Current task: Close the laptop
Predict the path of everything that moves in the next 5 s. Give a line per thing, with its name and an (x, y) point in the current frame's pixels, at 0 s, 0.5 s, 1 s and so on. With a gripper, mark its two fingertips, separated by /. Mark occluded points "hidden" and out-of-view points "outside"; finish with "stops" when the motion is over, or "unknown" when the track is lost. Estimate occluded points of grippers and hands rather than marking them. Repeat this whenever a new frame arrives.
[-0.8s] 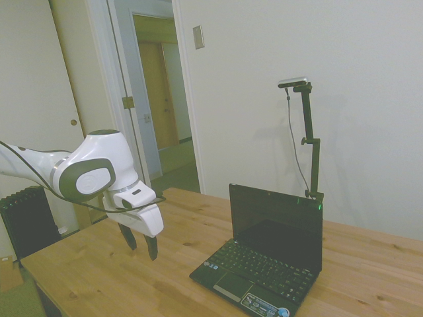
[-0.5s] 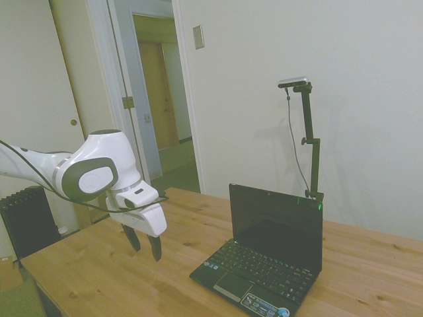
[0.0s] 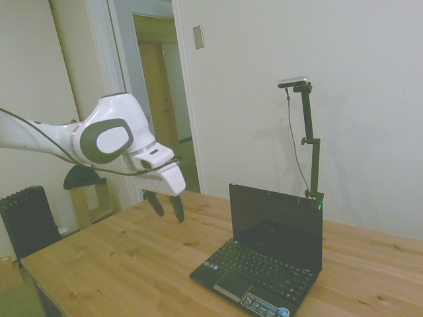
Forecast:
black laptop: (264, 253) (264, 253) (264, 253) (264, 253) (264, 253) (264, 253) (264, 253) (264, 253) (260, 259) (257, 269) (256, 278)
gripper: (182, 219)/(164, 214) (221, 180)/(202, 178) (266, 166)/(245, 166) (290, 183)/(267, 180) (295, 193)/(272, 188) (289, 195)/(277, 192) (286, 197)/(282, 196) (277, 197)/(277, 197) (259, 207)/(259, 207) (244, 237)/(244, 237) (225, 284)/(225, 284)

